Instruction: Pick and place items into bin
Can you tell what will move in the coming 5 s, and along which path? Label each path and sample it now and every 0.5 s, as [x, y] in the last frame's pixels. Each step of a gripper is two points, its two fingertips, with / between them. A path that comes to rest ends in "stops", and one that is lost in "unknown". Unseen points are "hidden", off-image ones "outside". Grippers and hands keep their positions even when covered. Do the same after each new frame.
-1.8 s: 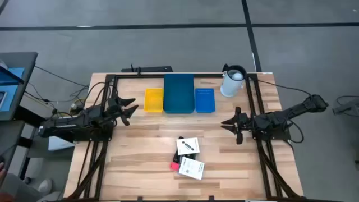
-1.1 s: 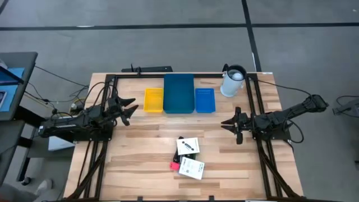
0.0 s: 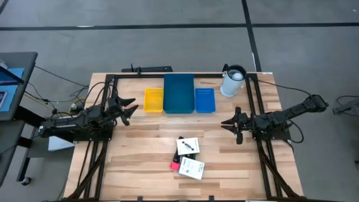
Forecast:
robot's right gripper: [221, 126]/[221, 123] [221, 126]/[221, 123] [221, 126]/[221, 123] [222, 118]/[222, 116] [227, 103]/[227, 101] [218, 127]/[218, 124] [222, 158]/[220, 150] [213, 166]/[214, 159] [206, 170]/[208, 167] [204, 169]/[207, 166] [202, 166]/[205, 163]

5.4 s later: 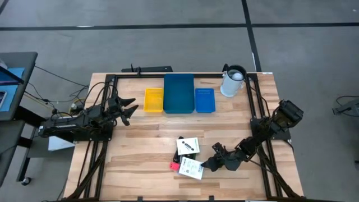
white packet with printed label: [191, 168] [191, 168] [191, 168] [190, 168] [190, 168] [190, 169] [190, 170] [189, 167] [189, 163] [181, 134] [183, 96]
robot's right gripper: [201, 165]/[204, 163] [199, 166]/[203, 164] [200, 165]/[203, 163] [200, 165]/[202, 164] [201, 165]/[202, 164] [201, 165]/[202, 164] [201, 166]/[202, 165] [200, 165]/[201, 165] [201, 157]/[201, 156] [194, 131]/[195, 130] [196, 96]/[196, 96]

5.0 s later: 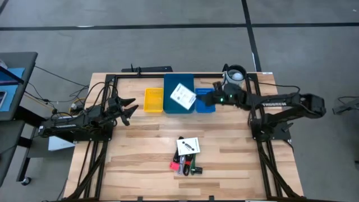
white packet with printed label: [183, 96] [187, 88] [179, 87] [182, 91] [185, 95] [187, 96] [184, 97] stops
robot's right gripper: [196, 96]/[196, 96] [198, 88]/[199, 87] [190, 85]/[191, 85] [192, 87]/[193, 87] [191, 89]/[192, 88] [190, 89]/[191, 87] [185, 91]/[186, 88] [193, 116]/[195, 113] [204, 130]/[206, 126] [216, 132]/[220, 126] [213, 137]/[217, 134]

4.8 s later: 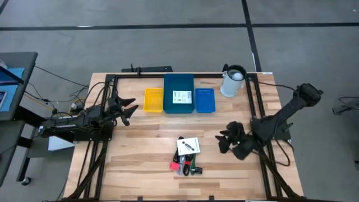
robot's right gripper: [215, 135]/[219, 132] [207, 142]/[211, 141] [203, 150]/[208, 148] [199, 151]/[204, 150] [197, 149]/[201, 148] [196, 149]/[201, 147] [196, 149]/[201, 148] [196, 150]/[201, 149] [196, 150]/[201, 149] [195, 150]/[200, 148] [194, 151]/[198, 150]

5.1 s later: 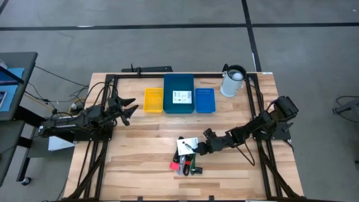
white packet with adapter picture: [188, 146] [187, 146] [187, 147] [188, 147] [188, 147] [189, 147] [188, 147] [188, 147] [187, 140] [183, 114] [177, 97]
robot's right gripper: [194, 152]/[198, 150] [195, 152]/[198, 151] [195, 153]/[198, 152] [196, 153]/[198, 152] [196, 153]/[198, 152] [197, 152]/[199, 151] [197, 152]/[198, 151] [197, 151]/[198, 151] [196, 145]/[196, 144] [191, 119]/[192, 118] [186, 101]/[186, 101]

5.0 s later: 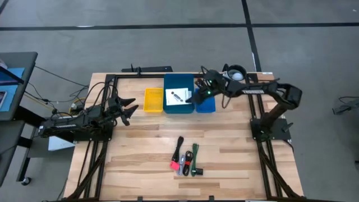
white packet with adapter picture: [177, 97] [177, 93] [177, 99] [177, 105] stops
robot's right gripper: [186, 101]/[186, 101] [185, 97]/[186, 97] [184, 96]/[186, 95] [182, 102]/[183, 101] [194, 132]/[193, 127] [203, 162]/[203, 157] [203, 165]/[203, 160] [210, 167]/[209, 159] [211, 167]/[210, 159] [207, 167]/[208, 159] [204, 170]/[204, 162]

